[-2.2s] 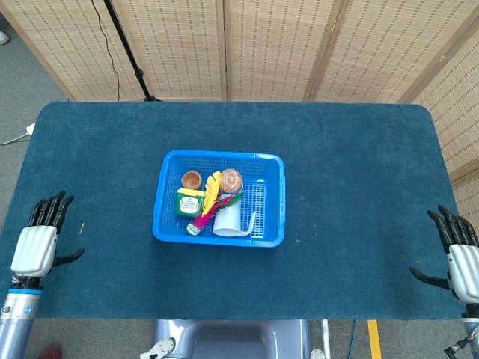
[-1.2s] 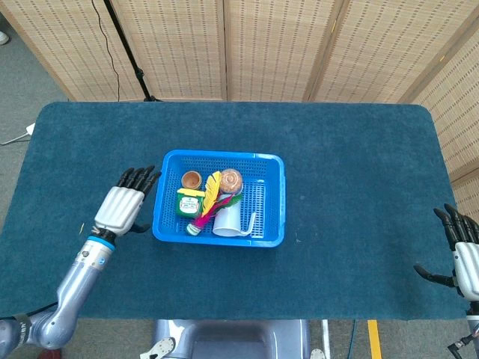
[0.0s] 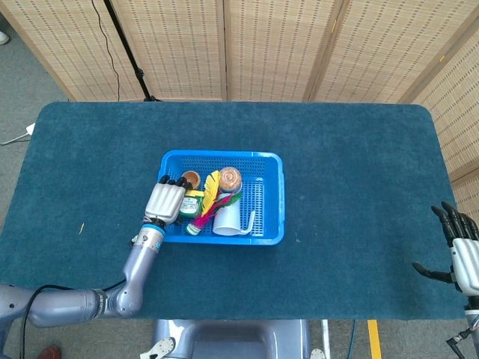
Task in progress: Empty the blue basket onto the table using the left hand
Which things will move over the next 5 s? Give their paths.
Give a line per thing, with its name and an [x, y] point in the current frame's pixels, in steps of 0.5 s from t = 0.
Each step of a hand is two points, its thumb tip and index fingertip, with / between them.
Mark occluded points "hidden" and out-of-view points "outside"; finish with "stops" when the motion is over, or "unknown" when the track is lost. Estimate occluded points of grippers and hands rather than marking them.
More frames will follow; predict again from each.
green box with yellow lid: [190, 204] [187, 197] [164, 174] [105, 174] [73, 202] [69, 208] stops
left robot hand: [180, 222]/[192, 185] [181, 212]/[188, 180] [159, 192]/[161, 161] [115, 189]/[111, 155] [131, 209]/[125, 158] [171, 215]/[167, 159] [200, 215]/[195, 165] [218, 212]/[209, 165] [225, 217]/[217, 169] [228, 221]/[220, 173] [219, 213]/[213, 176]
right robot hand: [413, 264]/[432, 207] [413, 264]/[432, 207] [412, 265]/[431, 208] [409, 266]/[426, 210] [407, 267]/[423, 210] [409, 266]/[426, 209] [413, 262]/[432, 206] [413, 261]/[432, 205] [411, 262]/[429, 206] stops

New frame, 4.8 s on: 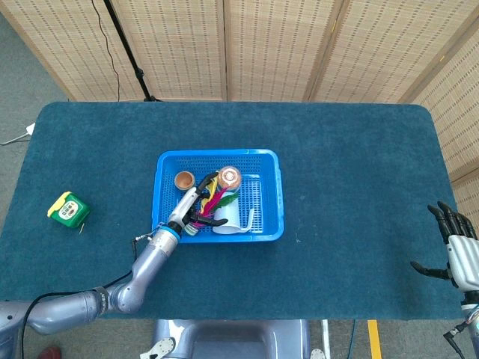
colorful feather shuttlecock: [208, 205] [203, 203] [198, 197] [174, 188] [129, 187] [112, 185] stops
left robot hand: [228, 221]/[218, 174] [212, 206]/[211, 179] [205, 200]/[210, 185] [188, 189]/[192, 169] [160, 182]/[146, 140] [150, 190]/[142, 135] [180, 212]/[197, 163] [211, 209]/[230, 161] [216, 204]/[234, 156] [217, 201]/[230, 164] [220, 198]/[232, 166]
right robot hand: [411, 263]/[428, 206] [410, 263]/[428, 207] [410, 264]/[427, 207] [409, 265]/[425, 208] [406, 266]/[420, 209] [404, 267]/[418, 209] [406, 265]/[421, 208] [413, 260]/[432, 204] [416, 259]/[436, 203] [419, 258]/[439, 202] [420, 257]/[442, 201]

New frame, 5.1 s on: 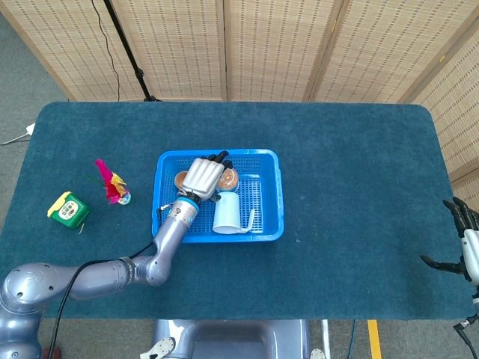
clear jar with tan contents: [227, 179] [227, 179] [227, 179] [227, 179] [219, 161] [169, 145] [142, 151] [140, 168] stops
left robot hand: [220, 197]/[232, 166] [225, 197]/[236, 165] [227, 194]/[237, 166] [228, 193]/[237, 166] [219, 174]/[225, 145] [170, 158]/[171, 128] [144, 166]/[145, 127] [144, 185]/[148, 133] [185, 204]/[210, 168] [224, 214]/[247, 196] [236, 219]/[255, 209]
right robot hand: [421, 257]/[443, 201] [420, 257]/[442, 202] [420, 257]/[441, 202] [420, 257]/[441, 202] [418, 258]/[439, 203] [416, 259]/[435, 204] [414, 260]/[433, 204] [413, 260]/[432, 204] [418, 258]/[439, 203] [423, 256]/[448, 201] [425, 255]/[450, 201]

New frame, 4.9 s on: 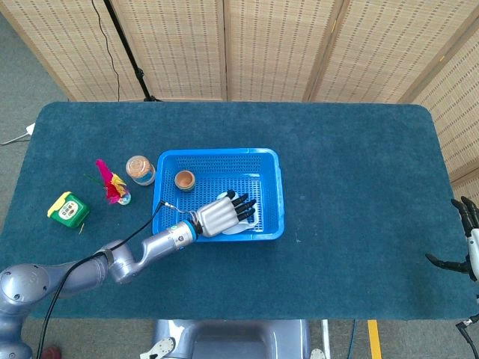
pale blue mug: [234, 213] [242, 203] [265, 235] [256, 276] [245, 288] [240, 286] stops
small terracotta pot: [185, 181] [186, 182] [186, 182] [186, 182] [186, 182] [186, 182] hidden [186, 182] hidden hidden [193, 186]
left robot hand: [235, 220]/[254, 211] [241, 214]/[258, 200] [260, 245]/[282, 239] [251, 284]/[270, 285] [245, 288]/[265, 289] [244, 256]/[268, 251] [225, 219]/[249, 193] [214, 205]/[232, 166] [206, 204]/[219, 165] [195, 205]/[207, 166] [189, 204]/[203, 166]
right robot hand: [426, 255]/[451, 200] [423, 257]/[447, 201] [421, 257]/[445, 202] [421, 257]/[445, 202] [420, 257]/[444, 202] [421, 257]/[445, 201] [423, 257]/[448, 201] [423, 257]/[449, 201] [418, 260]/[439, 203] [420, 259]/[443, 202] [420, 259]/[443, 202]

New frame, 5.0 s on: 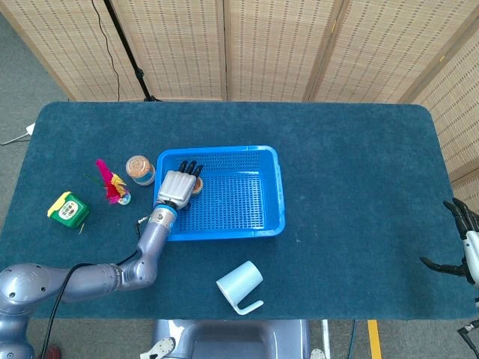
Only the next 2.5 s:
small terracotta pot: [193, 186] [194, 191] [195, 185] [187, 175] [137, 190] [97, 229]
left robot hand: [189, 204]/[203, 166] [189, 200]/[197, 177] [189, 194]/[198, 171] [180, 187]/[190, 162] [128, 202]/[139, 175] [88, 242]/[98, 215]
right robot hand: [420, 259]/[443, 202] [419, 259]/[442, 203] [418, 259]/[440, 203] [415, 260]/[436, 204] [410, 262]/[429, 206] [412, 262]/[432, 206]

